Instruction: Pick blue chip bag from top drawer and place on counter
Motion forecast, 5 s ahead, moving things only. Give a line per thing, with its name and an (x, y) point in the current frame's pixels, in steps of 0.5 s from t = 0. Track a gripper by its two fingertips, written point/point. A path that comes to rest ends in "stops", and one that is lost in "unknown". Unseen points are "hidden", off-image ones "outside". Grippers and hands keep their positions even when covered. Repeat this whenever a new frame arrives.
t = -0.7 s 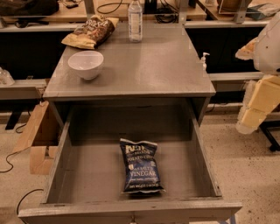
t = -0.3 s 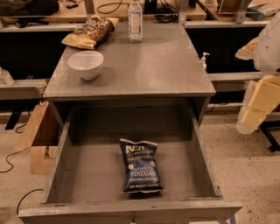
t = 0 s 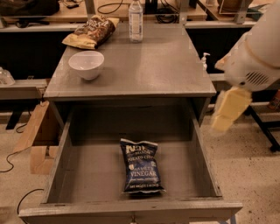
blue chip bag: (141, 167) (141, 167) (141, 167) (141, 167) (138, 171) (136, 174) (135, 173) (151, 149) (167, 126) (179, 100) (177, 77)
yellow two-finger gripper: (216, 133)/(213, 122) (176, 145)/(174, 136) (151, 162)/(150, 154) (140, 178)/(139, 168) (131, 183)/(131, 173) (126, 181)/(127, 173) (126, 179)/(127, 175) (143, 155)/(143, 150) (159, 130)/(159, 126) (172, 103)/(171, 98) (171, 79)/(170, 75)

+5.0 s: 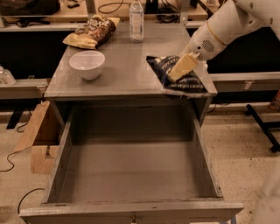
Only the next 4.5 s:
blue chip bag: (177, 77) (172, 48) (167, 18) (157, 24) (153, 33) (153, 33) (139, 46) (124, 60) stops
yellow two-finger gripper: (171, 79)/(170, 75) (164, 47)/(164, 43) (158, 14)/(158, 11) (150, 22)/(150, 19) (146, 33)/(146, 29) (146, 33)/(146, 29) (142, 36)/(142, 32) (138, 36)/(139, 31) (142, 25)/(143, 20) (151, 10)/(152, 5)

